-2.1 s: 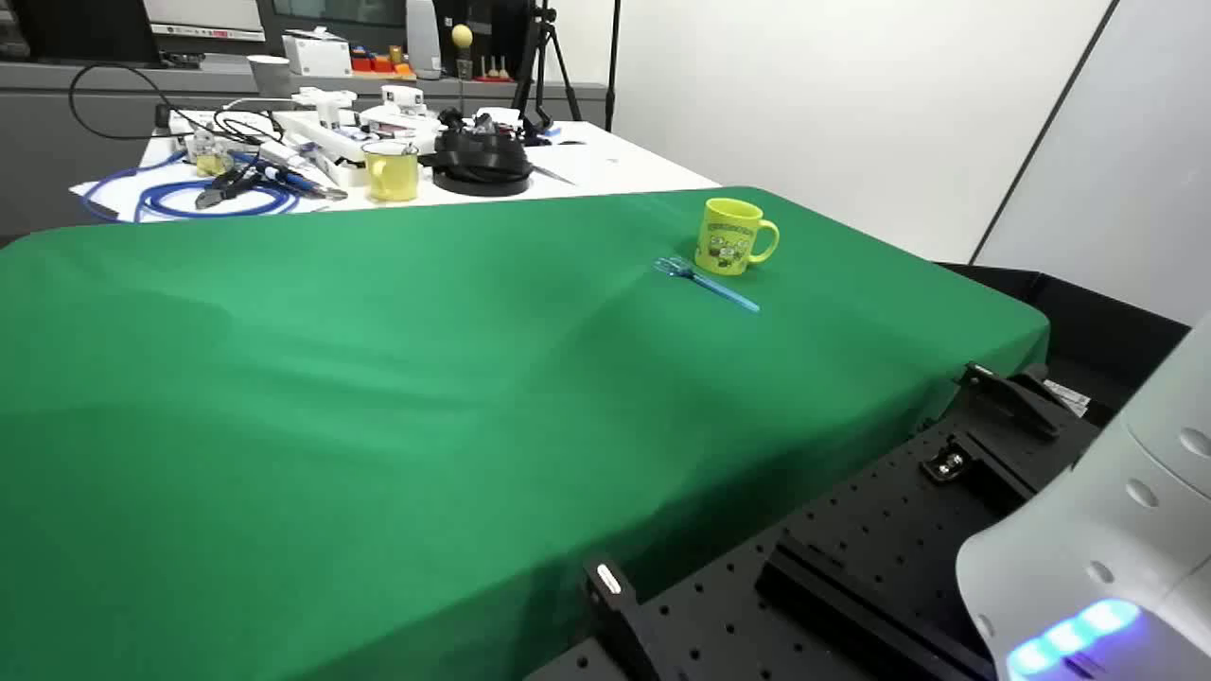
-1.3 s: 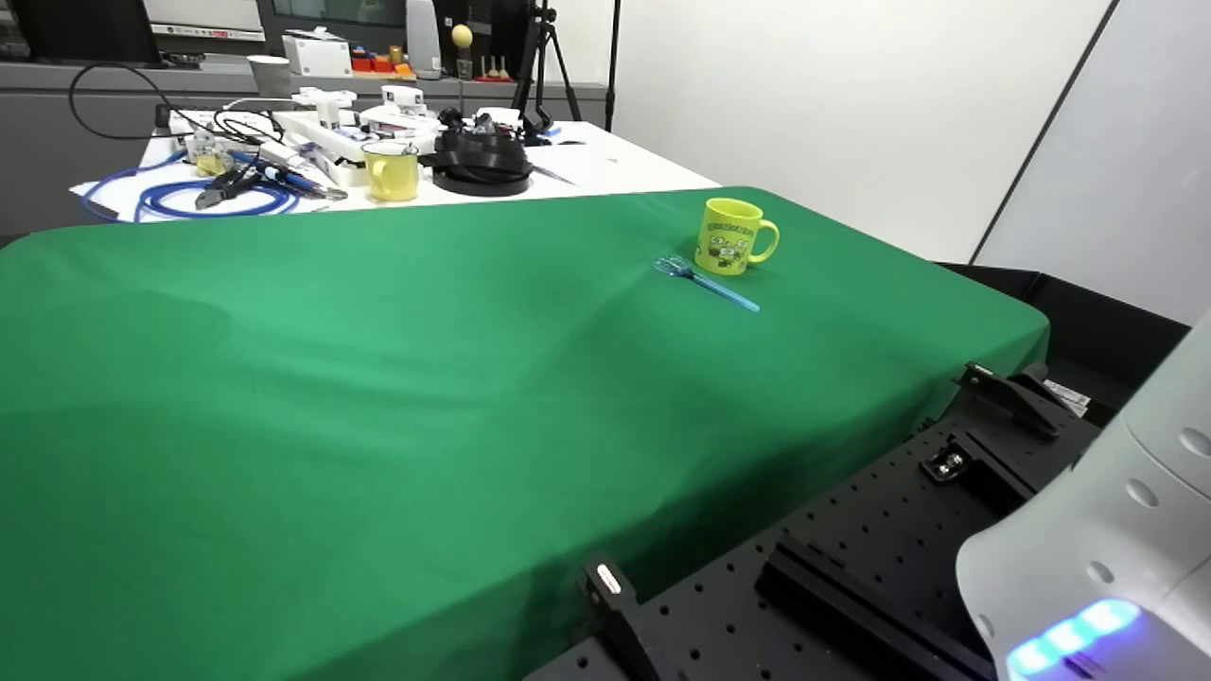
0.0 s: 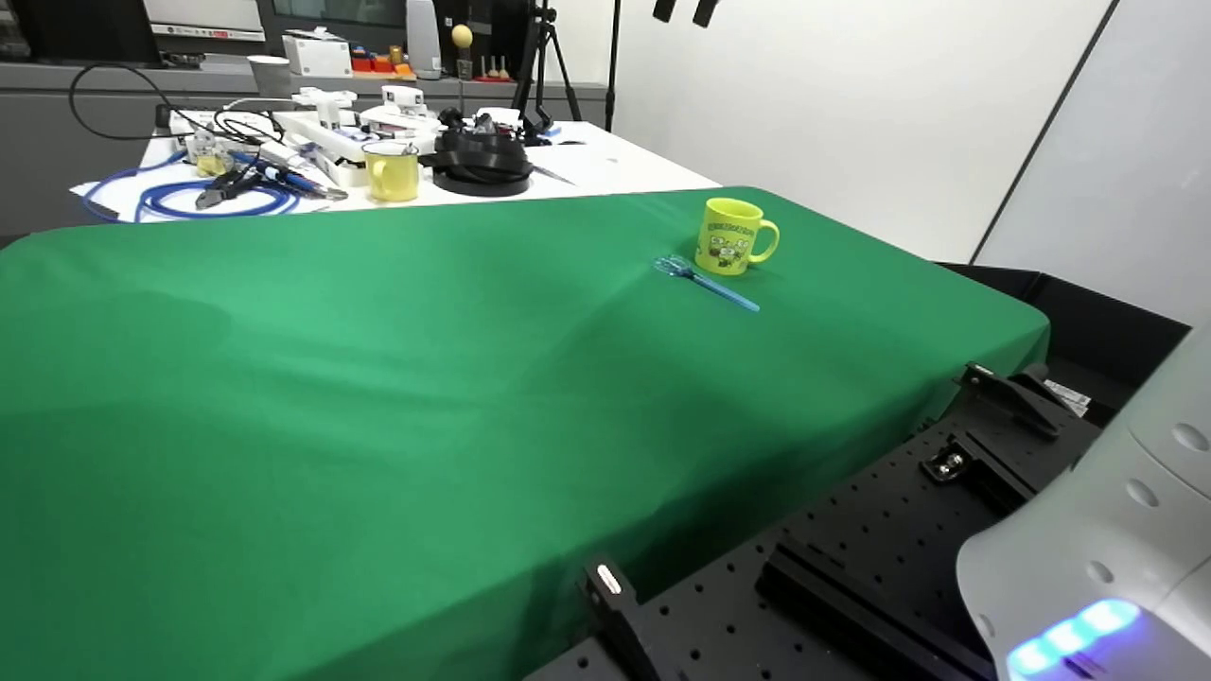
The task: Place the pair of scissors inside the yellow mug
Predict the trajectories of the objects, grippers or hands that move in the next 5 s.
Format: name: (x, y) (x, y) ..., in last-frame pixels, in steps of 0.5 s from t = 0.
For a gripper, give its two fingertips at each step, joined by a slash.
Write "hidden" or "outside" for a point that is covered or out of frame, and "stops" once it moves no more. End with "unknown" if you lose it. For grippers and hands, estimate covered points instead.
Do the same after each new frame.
gripper: (698, 23)/(662, 19) (681, 83)/(647, 85) (689, 124)/(657, 126) (688, 133)/(656, 136) (698, 197)/(668, 204) (703, 226)/(673, 233) (708, 233)/(678, 241) (696, 234)/(668, 243) (691, 245)/(662, 255) (712, 257)/(681, 267) (724, 260)/(692, 270)

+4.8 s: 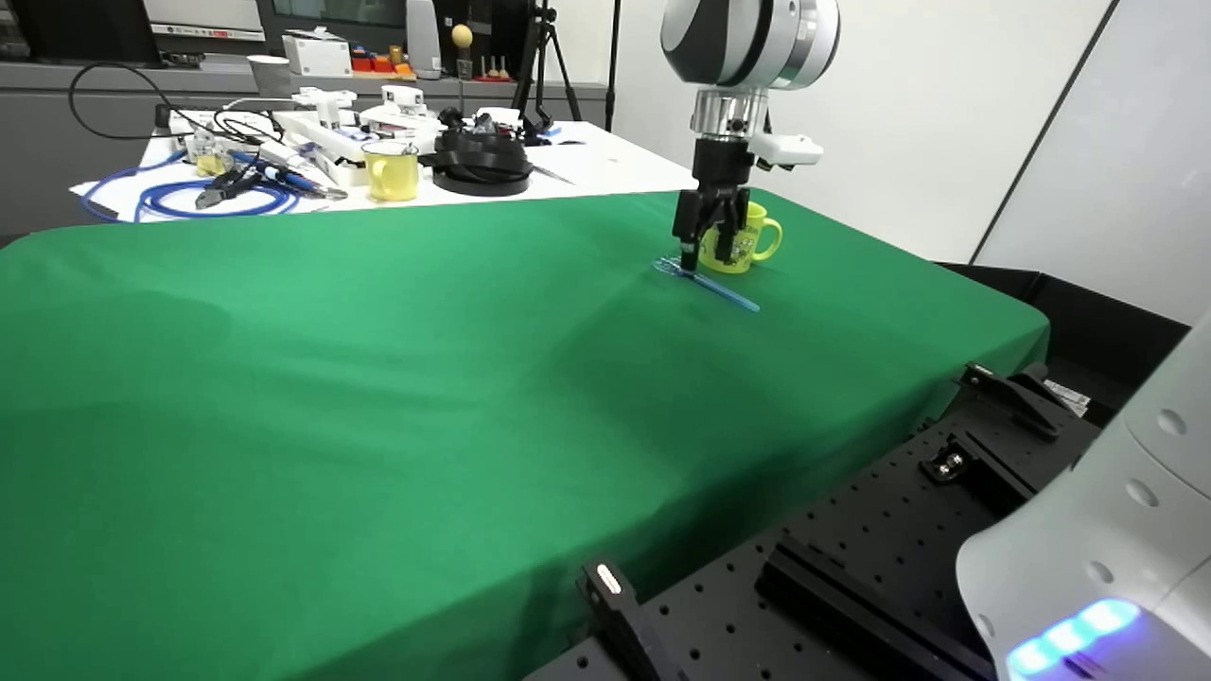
blue-handled fork-like utensil: (706, 284) (706, 284) (706, 284) (706, 284) (705, 284) (697, 282) (696, 280) (695, 266) (700, 234) (704, 201) (719, 173)
gripper: (720, 259)/(689, 268) (725, 264)/(693, 273) (723, 266)/(690, 276) (721, 273)/(688, 283) (715, 283)/(688, 293) (705, 286)/(695, 290) (704, 286)/(695, 289) (701, 271)/(692, 275) (699, 244)/(689, 246) (702, 210)/(693, 211) (725, 181)/(716, 181)

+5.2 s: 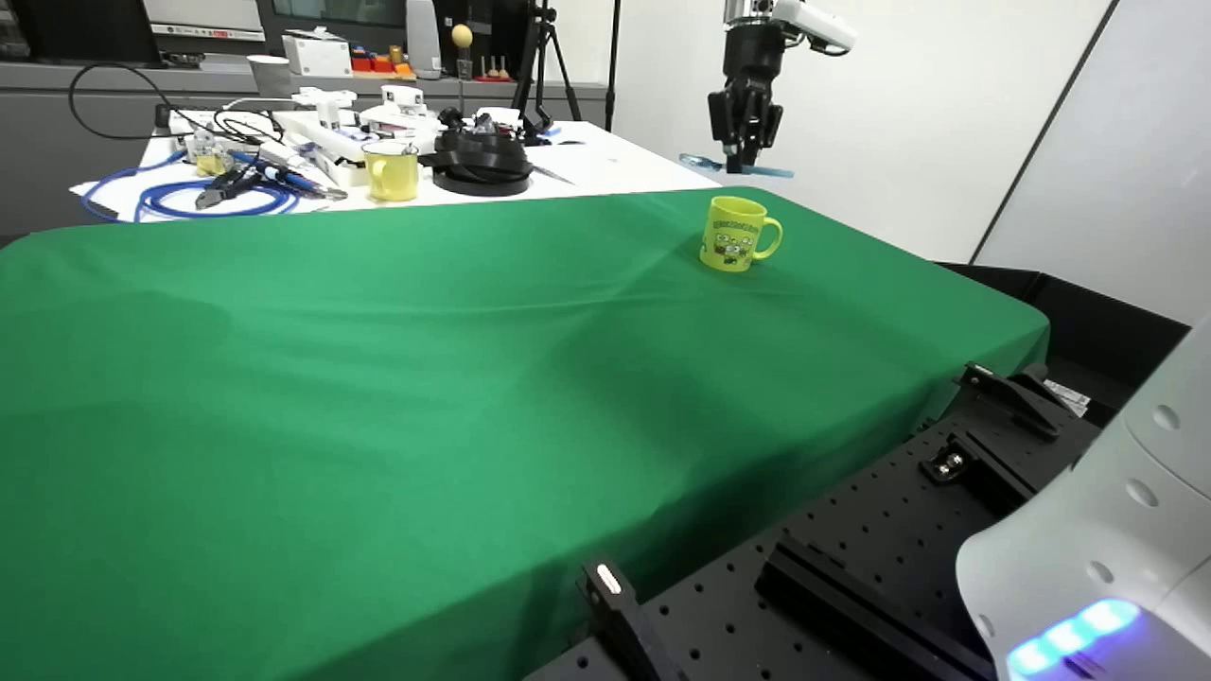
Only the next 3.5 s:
blue-handled fork-like utensil: (736, 166) (759, 169) (761, 174) (765, 177) (769, 190) (755, 213) stops
gripper: (742, 176)/(732, 175) (768, 178)/(757, 174) (769, 184)/(758, 179) (775, 187)/(763, 182) (780, 197)/(768, 193) (782, 195)/(753, 184) (776, 170)/(733, 152) unknown

